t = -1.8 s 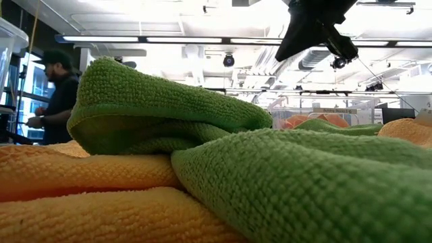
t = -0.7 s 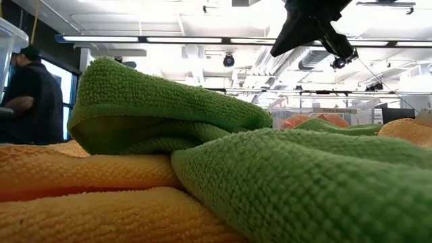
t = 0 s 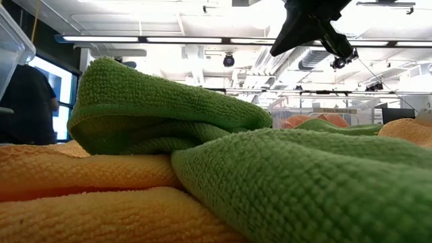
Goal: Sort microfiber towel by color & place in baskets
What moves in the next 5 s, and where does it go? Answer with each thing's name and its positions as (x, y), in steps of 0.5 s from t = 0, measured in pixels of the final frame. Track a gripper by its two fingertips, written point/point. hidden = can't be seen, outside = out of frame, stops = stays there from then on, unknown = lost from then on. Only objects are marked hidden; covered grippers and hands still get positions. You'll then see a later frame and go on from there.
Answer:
orange microfiber towel: (132, 143) (132, 143) (132, 143) (132, 143) (132, 143) (132, 143) (132, 143) (132, 143) (140, 136) (183, 100) (227, 64)
clear plastic basket: (10, 57) (7, 54) (9, 74) (9, 79) stops
robot's left gripper: outside outside outside outside outside (60, 6)/outside (75, 14)/(74, 9) (75, 15)/(74, 9) (75, 15)/(73, 10) (75, 15)/(74, 10) (92, 10)/(89, 5)
robot's right gripper: (272, 56)/(272, 56) (272, 56)/(272, 56) (273, 57)/(273, 57) (275, 59)/(275, 59) (286, 69)/(286, 69) (259, 62)/(259, 62) (202, 66)/(202, 66) (158, 117)/(170, 124) (131, 130)/(152, 143) (135, 132)/(136, 134) (213, 56)/(213, 56)

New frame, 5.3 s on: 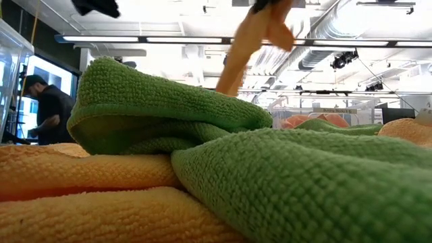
orange microfiber towel: (252, 42) (314, 39) (324, 84) (319, 113) (318, 118) (317, 122) stops
robot's left gripper: (118, 15)/(116, 10) (141, 26)/(140, 21) (160, 34)/(161, 29) (168, 46)/(170, 42) (172, 55)/(175, 51) (172, 55)/(174, 51) (172, 55)/(175, 51) (179, 25)/(179, 22) (205, 27)/(204, 24) (248, 101)/(244, 99) (224, 159)/(218, 162)
robot's right gripper: (257, 15)/(257, 15) (313, 8)/(313, 8) (314, 63)/(314, 63) (310, 111)/(310, 111) (306, 139)/(308, 139) (308, 111)/(318, 112) (324, 75)/(327, 76) (329, 50)/(329, 50) (336, 41)/(336, 41) (342, 47)/(342, 47) (340, 47)/(340, 47)

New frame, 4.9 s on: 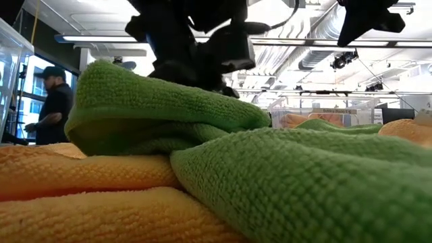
green microfiber towel: (259, 151) (244, 155) (285, 113) (181, 57) (63, 13) (31, 33) (10, 29) (5, 32) (7, 46) (6, 65) (3, 82)
robot's left gripper: (232, 155)/(226, 157) (197, 163)/(196, 163) (212, 23)/(212, 23) outside outside outside outside outside outside outside outside
robot's right gripper: (341, 47)/(341, 47) (337, 46)/(337, 46) (335, 51)/(335, 51) (340, 60)/(340, 60) (338, 59)/(338, 59) (334, 58)/(334, 58) (331, 57)/(331, 57) (326, 55)/(326, 55) (327, 56)/(327, 56) (328, 57)/(328, 57) (331, 58)/(331, 58)

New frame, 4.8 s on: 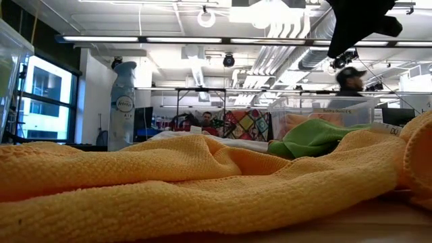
orange microfiber towel: (186, 186) (186, 186) (186, 186) (186, 186) (186, 186) (186, 186) (186, 186) (186, 186) (186, 186) (186, 186) (201, 175)
robot's left gripper: outside outside outside outside outside outside outside outside (119, 27)/(119, 27) (121, 28)/(121, 28) (138, 23)/(138, 23)
robot's right gripper: (331, 58)/(331, 58) (333, 59)/(333, 59) (335, 59)/(335, 59) (335, 59)/(335, 59) (332, 58)/(332, 58) (328, 57)/(328, 57) (329, 57)/(329, 57) (314, 56)/(314, 56) (302, 77)/(301, 79) (268, 130)/(254, 132) (268, 186)/(257, 179)

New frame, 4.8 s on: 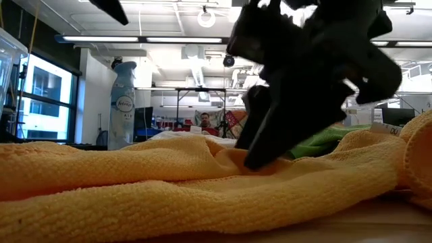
orange microfiber towel: (186, 186) (225, 158) (265, 128) (300, 75) (311, 52) (325, 61) (319, 86) (315, 109) (315, 118) (315, 121) (315, 126)
robot's left gripper: (126, 25)/(126, 25) (149, 40)/(149, 40) (171, 41)/(171, 41) (181, 44)/(181, 44) (200, 36)/(200, 36) (209, 27)/(209, 27) (209, 26)/(209, 26) (209, 24)/(209, 24) stops
robot's right gripper: (248, 169)/(236, 164) (283, 174)/(282, 173) (301, 63)/(301, 63) outside outside (327, 8)/(327, 8) (318, 35)/(318, 35) (309, 86)/(309, 86) (315, 115)/(315, 115) (312, 133)/(312, 133) (316, 150)/(316, 150)

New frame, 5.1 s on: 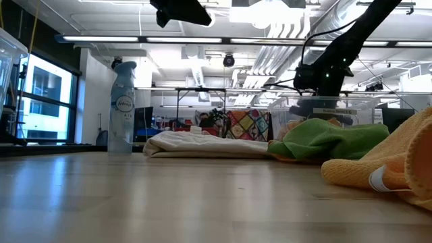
green microfiber towel: (328, 142) (328, 142) (328, 142) (328, 142) (328, 142) (328, 143) (332, 136) (300, 87) (281, 63) (269, 53) (257, 49)
robot's left gripper: (209, 22)/(209, 22) (209, 22)/(209, 22) (202, 26)/(202, 26) (201, 25)/(201, 25) (201, 23)/(201, 23) (201, 23)/(201, 23) (203, 21)/(203, 21) outside outside outside outside
robot's right gripper: (314, 146)/(316, 147) (315, 103)/(322, 105) (333, 65)/(342, 68) (342, 57)/(350, 61) (364, 101)/(368, 103) (366, 140)/(369, 140) (358, 116)/(359, 116) (308, 6)/(308, 6) outside outside outside

